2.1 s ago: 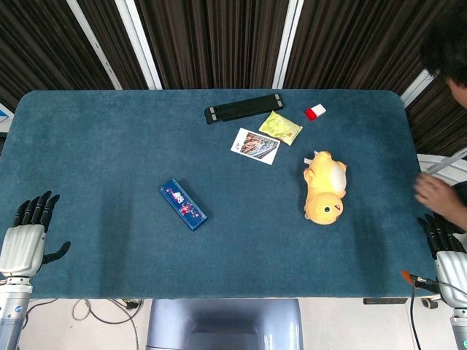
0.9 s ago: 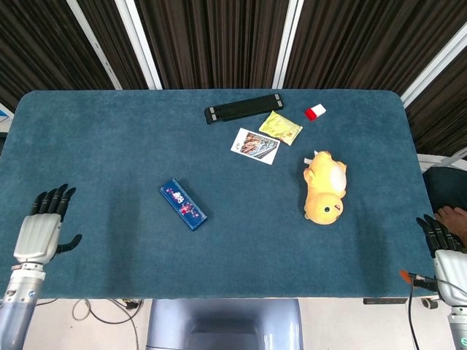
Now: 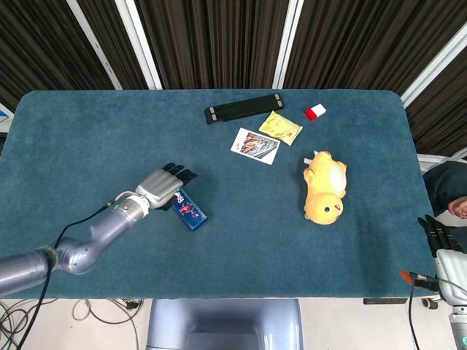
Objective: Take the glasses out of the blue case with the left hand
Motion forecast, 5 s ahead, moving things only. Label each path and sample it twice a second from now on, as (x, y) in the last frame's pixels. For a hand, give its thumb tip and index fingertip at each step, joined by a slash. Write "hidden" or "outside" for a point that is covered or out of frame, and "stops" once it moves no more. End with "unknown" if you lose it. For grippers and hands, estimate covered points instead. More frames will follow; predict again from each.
blue glasses case: (183, 204) (183, 204) (173, 209) (173, 209) (173, 209) (173, 209) (173, 208) (173, 206) (173, 202) (174, 197) (174, 197)
left robot hand: (172, 202)/(196, 175) (174, 217)/(198, 193) (149, 219)/(174, 195) (148, 214)/(165, 178) (154, 219)/(164, 178) (155, 217)/(164, 177) (155, 217)/(164, 177) (152, 209)/(160, 172) (148, 200)/(155, 164) (146, 206)/(154, 172) (145, 224)/(156, 199)
human hand: (454, 203)/(449, 211) (452, 215)/(455, 219) (458, 207)/(460, 214) (463, 206)/(466, 212) outside outside outside outside outside outside outside

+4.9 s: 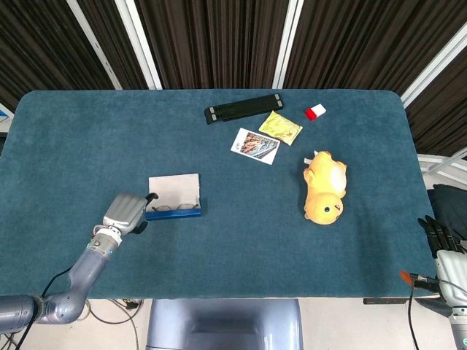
blue glasses case: (174, 197) (174, 197) (161, 201) (164, 222) (164, 222) (164, 222) (158, 225) (141, 239) (133, 252) (131, 256) (131, 256)
wire-rimmed glasses: (175, 209) (175, 209) (164, 211) (173, 225) (173, 225) (173, 225) (167, 228) (149, 233) (137, 240) (133, 243) (133, 243)
left robot hand: (146, 223)/(157, 197) (143, 229)/(153, 208) (131, 233)/(138, 216) (153, 261)/(163, 244) (164, 243)/(186, 218) (177, 230)/(200, 206) (170, 227)/(189, 209) (139, 228)/(153, 209) (113, 236)/(127, 217) (113, 240)/(124, 218) (129, 239)/(137, 219)

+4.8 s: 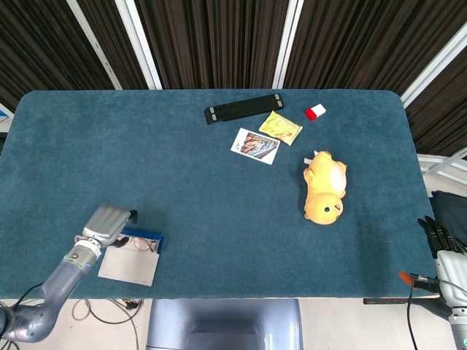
blue glasses case: (131, 256) (131, 256) (131, 256) (130, 257) (131, 246) (133, 222) (136, 200) (138, 195) (141, 191) stops
wire-rimmed glasses: (133, 243) (133, 243) (133, 243) (132, 244) (133, 234) (135, 210) (137, 190) (137, 202) stops
left robot hand: (127, 238)/(136, 218) (132, 239)/(139, 222) (132, 238)/(139, 222) (133, 238)/(138, 224) (132, 228)/(137, 215) (131, 206)/(134, 192) (134, 186)/(135, 172) (135, 181)/(136, 167) (136, 183)/(136, 155) (134, 199)/(135, 185) (127, 203)/(128, 192)

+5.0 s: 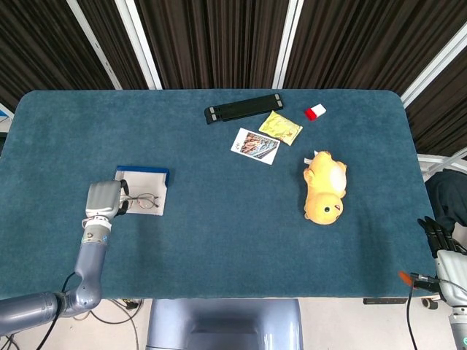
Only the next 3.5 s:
wire-rimmed glasses: (137, 201) (137, 201) (137, 201) (137, 202) (152, 203) (180, 203) (200, 203) (200, 203)
left robot hand: (127, 203)/(128, 192) (131, 202)/(131, 194) (134, 202)/(134, 195) (135, 202)/(135, 196) (150, 203)/(150, 197) (178, 203)/(178, 198) (194, 205)/(195, 193) (190, 206)/(192, 187)

